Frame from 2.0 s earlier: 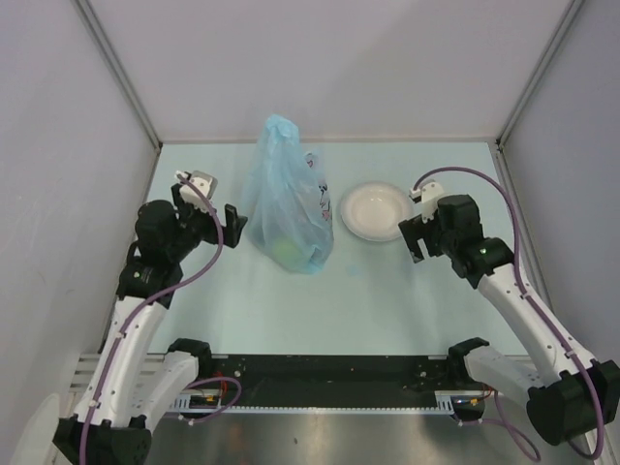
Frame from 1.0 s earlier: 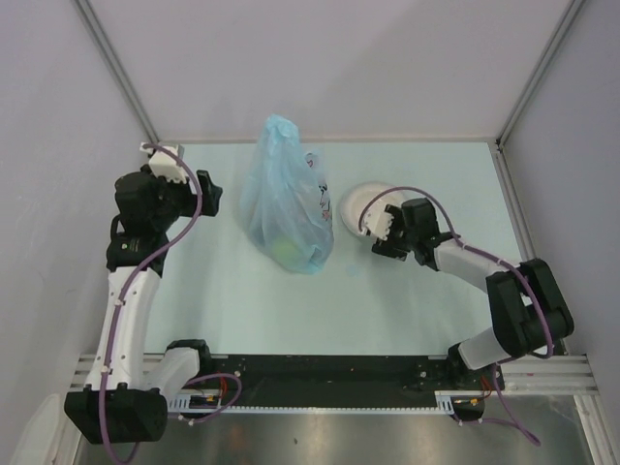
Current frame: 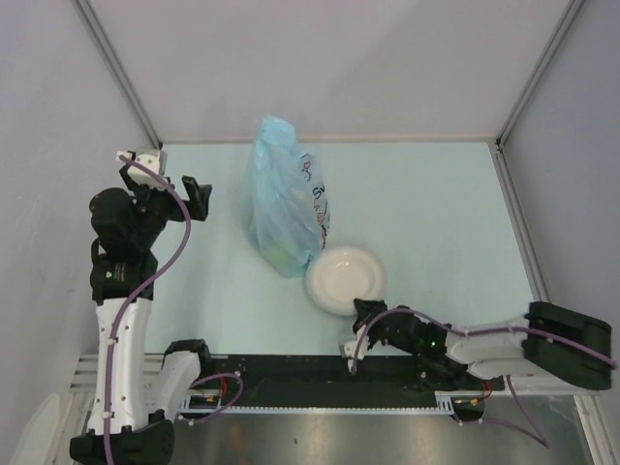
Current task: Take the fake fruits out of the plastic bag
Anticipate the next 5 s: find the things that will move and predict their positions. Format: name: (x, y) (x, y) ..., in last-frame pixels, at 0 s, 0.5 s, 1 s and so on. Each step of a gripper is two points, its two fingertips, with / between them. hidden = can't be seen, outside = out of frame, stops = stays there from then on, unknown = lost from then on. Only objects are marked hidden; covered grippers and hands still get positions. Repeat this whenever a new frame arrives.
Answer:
light blue plastic bag: (286, 202) (288, 201) (288, 201) (288, 201) (288, 206) (286, 206) (293, 182) (324, 129) (345, 212) (352, 217) (351, 216)
white paper plate: (346, 280) (325, 333) (331, 311) (338, 327) stops
robot's left gripper: (171, 178)/(209, 184) (187, 192)/(222, 198) (224, 128)/(254, 138) (240, 122)/(266, 133) (269, 154)/(269, 154) (260, 175)/(260, 175) (261, 142)/(261, 142) (290, 82)/(290, 82) (285, 224)/(299, 248) (312, 233)/(329, 251) (328, 253)/(328, 253)
robot's right gripper: (353, 303)/(353, 302) (356, 348)/(345, 320) (345, 262)/(357, 225) (323, 212)/(347, 184) (306, 146)/(333, 127) (272, 139)/(294, 117) (301, 87)/(301, 87) (389, 83)/(389, 83) (383, 207)/(406, 199) (369, 190)/(377, 184) (355, 226)/(357, 224)

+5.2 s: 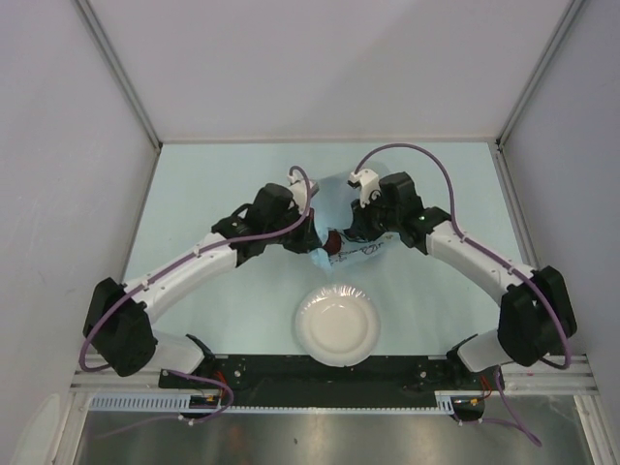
light blue plastic bag: (351, 215) (352, 207) (356, 201) (356, 201) (367, 209) (377, 223) (366, 163) (379, 222) (382, 229) stops
yellow lemon: hidden hidden (382, 211) hidden (381, 215) (392, 231) (387, 155) (407, 240) (406, 251) (408, 260) (412, 257)
dark red apple: (332, 242) (335, 228) (340, 216) (344, 213) (343, 213) hidden hidden hidden hidden hidden hidden
bunch of red berries: hidden hidden (359, 210) (357, 209) (359, 211) (365, 229) hidden (386, 226) hidden hidden hidden
light green round fruit: hidden hidden hidden hidden hidden (351, 204) (330, 188) hidden hidden hidden hidden
robot's left gripper: (320, 243)/(320, 243) (320, 219)/(320, 219) (331, 218)/(331, 218) (334, 217)/(334, 217) (332, 214)/(332, 214) (332, 193)/(332, 193) (340, 111)/(340, 111) (333, 226)/(333, 226) (322, 254)/(322, 254) stops
robot's right gripper: (350, 230)/(352, 229) (365, 208)/(369, 206) (373, 206)/(392, 197) (376, 211)/(388, 205) (368, 207)/(381, 194) (376, 226)/(389, 217) (394, 166)/(411, 157) (394, 234)/(408, 225) (399, 237)/(416, 227) (388, 261)/(405, 245) (397, 257)/(413, 242)

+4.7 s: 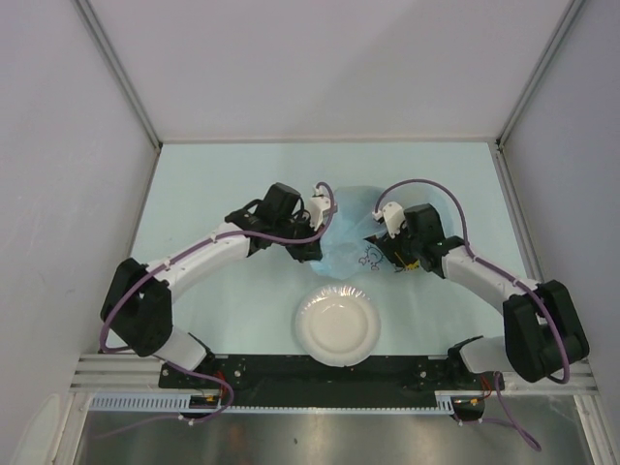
light blue plastic bag: (380, 231) (384, 227) (380, 224) (388, 221) (388, 223) (382, 223) (381, 226) (374, 188) (372, 191) (372, 214) (368, 211)
yellow lemon: (409, 260) (412, 256) (389, 253) (342, 296) (333, 311) (338, 325) (343, 330) (351, 329) stops
robot's left gripper: (322, 257)/(322, 257) (326, 253)/(326, 253) (332, 242)/(332, 242) (324, 232)/(324, 232) (321, 233)/(321, 233) (319, 238)/(319, 238) (324, 218)/(324, 218) (323, 153)/(323, 153) (324, 158)/(324, 158) (314, 245)/(314, 245) (311, 236)/(311, 236)
robot's right gripper: (391, 258)/(408, 242) (399, 254)/(414, 239) (378, 257)/(391, 238) (336, 309)/(339, 285) (320, 323)/(323, 300) (328, 287)/(335, 259) (369, 230)/(371, 228) (398, 167)/(401, 165) (435, 148)/(442, 146) (370, 222)/(382, 212) (350, 213)/(361, 204)

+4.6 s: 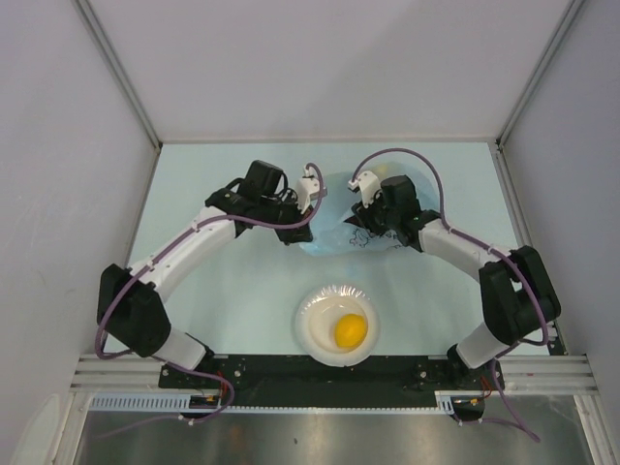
light blue plastic bag: (371, 211) (367, 211) (363, 211) (363, 209) (366, 204) (371, 198) (371, 197) (368, 197) (358, 204) (357, 213) (352, 215)
yellow lemon: (350, 330) (350, 330) (350, 330) (350, 330) (350, 330) (350, 330) (348, 331) (334, 338) stops
dark red apple: hidden hidden hidden hidden (360, 208) (364, 282) (351, 301) (328, 310) stops
bunch of red berries: hidden hidden (385, 227) (386, 225) (389, 221) (379, 205) (383, 207) (384, 211) (389, 221) hidden (380, 226)
robot's left gripper: (312, 239)/(312, 239) (311, 236)/(311, 236) (311, 235)/(311, 235) (313, 234)/(313, 234) (314, 227)/(314, 227) (314, 221)/(314, 221) (311, 219)/(311, 219) (307, 220)/(307, 220) (303, 225)/(303, 225) (303, 246)/(303, 246) (297, 248)/(297, 248)
robot's right gripper: (362, 223)/(371, 214) (345, 210)/(360, 198) (344, 219)/(359, 207) (350, 218)/(363, 206) (353, 215)/(364, 198) (361, 294)/(357, 276) (350, 311)/(342, 294) (338, 302)/(329, 269) (358, 210)/(362, 204) (356, 242)/(358, 239) (346, 213)/(358, 201)

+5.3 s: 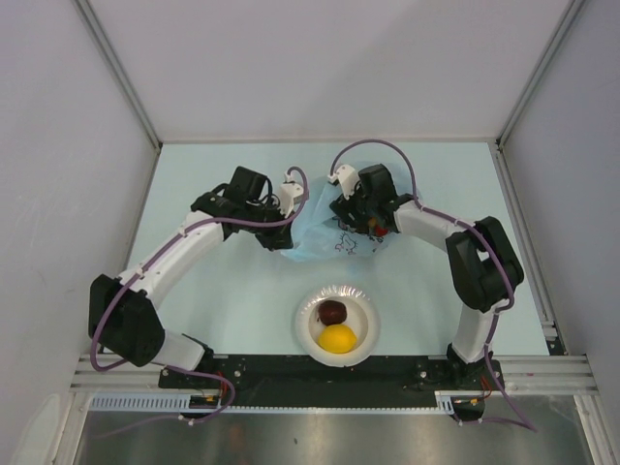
light blue plastic bag: (349, 215) (351, 216) (355, 210) (358, 206) (360, 205) (362, 207) (362, 203) (359, 206) (352, 205) stops
small dark purple plum: (360, 226) hidden hidden hidden (364, 314) (356, 319) stops
dark green avocado: hidden hidden hidden hidden hidden hidden (334, 202) (341, 197) (342, 193) stops
bunch of red berries: (379, 226) (385, 230) (388, 228) (385, 222) (381, 217) (383, 218) hidden (376, 221) (369, 217) stops
robot's left gripper: (292, 246)/(292, 246) (294, 243)/(294, 243) (299, 235)/(299, 235) (302, 228)/(302, 228) (302, 230)/(302, 230) (299, 233)/(299, 233) (300, 229)/(300, 229) (309, 207)/(309, 207) (307, 219)/(307, 219) stops
robot's right gripper: (344, 220)/(360, 202) (353, 236)/(365, 222) (355, 214)/(366, 199) (365, 295)/(365, 276) (360, 325)/(354, 305) (352, 332)/(342, 299) (369, 253)/(379, 222) (344, 200)/(357, 189) (332, 179)/(357, 168) (336, 185)/(360, 174) (343, 194)/(358, 187)

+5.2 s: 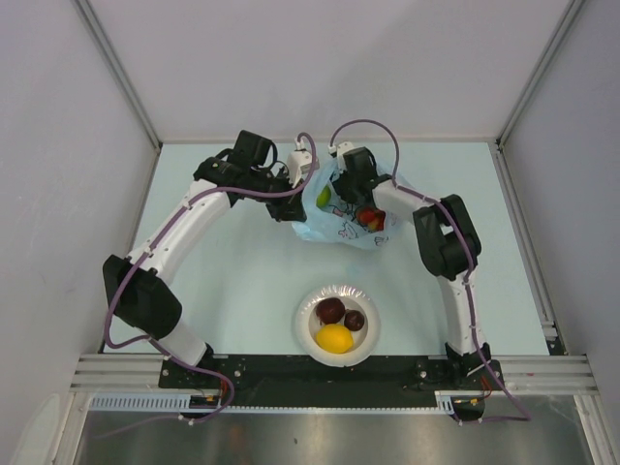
light blue plastic bag: (351, 204) (355, 197) (361, 193) (363, 195) (363, 195) (363, 195) (363, 194) (357, 190) (349, 194) (351, 197) (356, 199)
dark red apple: (330, 310) (330, 310) (330, 310) (325, 317) stops
dark green avocado: (347, 192) (360, 192) (359, 281) (345, 301) stops
small yellow pear: hidden (370, 177) (372, 180) (372, 180) (372, 180) (370, 181) (364, 184) (357, 184) (352, 185) hidden (353, 206)
bunch of red berries: (371, 219) (379, 213) (379, 208) (382, 208) (381, 208) (379, 207) (372, 206) (364, 200) (359, 199) (368, 205) (370, 219)
robot's left gripper: (306, 219)/(306, 219) (313, 214)/(313, 214) (314, 211)/(314, 211) (310, 216)/(310, 216) (308, 220)/(308, 220) (309, 216)/(309, 216) (311, 212)/(311, 212) (313, 204)/(313, 204) (314, 206)/(314, 206) (316, 205)/(316, 205) (319, 198)/(319, 198)
robot's right gripper: (342, 194)/(358, 185) (355, 204)/(369, 187) (360, 295)/(360, 275) (348, 313)/(345, 294) (345, 321)/(341, 290) (347, 266)/(356, 233) (354, 195)/(363, 187) (350, 175)/(374, 158) (347, 184)/(362, 172) (349, 184)/(362, 172) (351, 218)/(362, 206)

